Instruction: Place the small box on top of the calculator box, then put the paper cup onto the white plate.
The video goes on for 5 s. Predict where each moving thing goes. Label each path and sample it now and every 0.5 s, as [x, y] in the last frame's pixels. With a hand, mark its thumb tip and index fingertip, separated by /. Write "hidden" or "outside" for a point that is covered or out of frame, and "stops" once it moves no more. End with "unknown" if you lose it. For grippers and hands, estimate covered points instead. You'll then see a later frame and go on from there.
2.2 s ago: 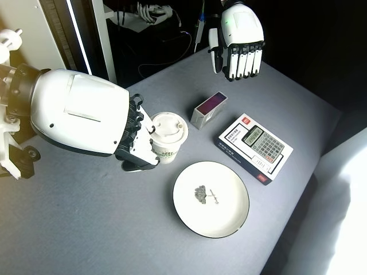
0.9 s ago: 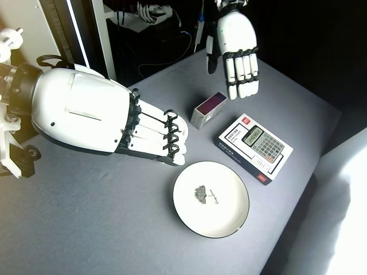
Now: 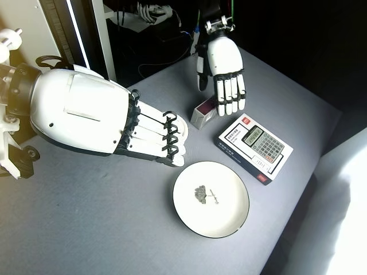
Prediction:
small box with purple side: [209, 111] [208, 111] [204, 103] [210, 105] [219, 107] [234, 117] [242, 126] [244, 129] [246, 132] stops
left robot hand: [135, 105]/[178, 124] [135, 105]/[178, 124] [135, 104]/[178, 123] [135, 105]/[178, 123] [135, 105]/[178, 124] [135, 105]/[178, 124] [135, 105]/[177, 124] [135, 105]/[177, 124] [135, 104]/[178, 123] [138, 100]/[184, 115] [150, 104]/[187, 109]
right robot hand: [202, 90]/[221, 115] [203, 95]/[218, 120] [203, 94]/[212, 112] [210, 95]/[219, 113] [220, 97]/[230, 115] [235, 106]/[244, 125] [245, 116]/[253, 135] [242, 119]/[260, 144] [238, 121]/[266, 151] [223, 109]/[268, 137] [214, 85]/[260, 116]

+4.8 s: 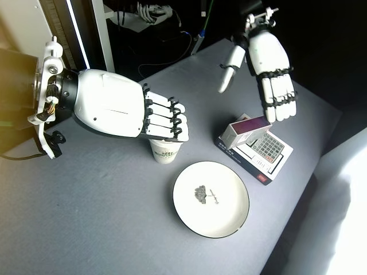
white paper cup with lid: [167, 137] [167, 137] [167, 137] [167, 137] [167, 137] [167, 137] [167, 137] [161, 135] [170, 133] [204, 151] hidden
left robot hand: [147, 104]/[184, 109] [156, 103]/[193, 107] [164, 112]/[205, 119] [163, 114]/[205, 121] [159, 116]/[202, 124] [157, 119]/[200, 126] [156, 121]/[199, 128] [152, 121]/[185, 129] [161, 117]/[194, 127] [194, 132]/[230, 146] [209, 152]/[248, 167]
right robot hand: [221, 92]/[271, 121] [198, 70]/[233, 104] [178, 59]/[203, 95] [177, 61]/[202, 95] [176, 62]/[201, 97] [177, 63]/[201, 97] [178, 63]/[202, 97] [179, 64]/[202, 97] [181, 65]/[202, 97] stops

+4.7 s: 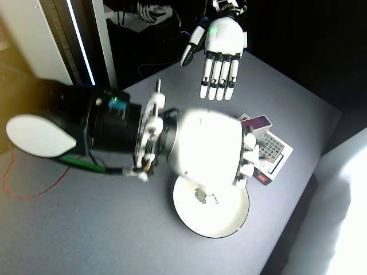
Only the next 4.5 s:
white paper cup with lid: [217, 162] hidden [226, 183] stops
left robot hand: [208, 143]/[245, 159] [210, 158]/[250, 173] [209, 168]/[253, 184] [211, 170]/[254, 188] [211, 170]/[265, 193] [213, 165]/[272, 196] [213, 161]/[272, 202] [187, 149]/[247, 201] [153, 135]/[218, 197] [120, 122]/[188, 194]

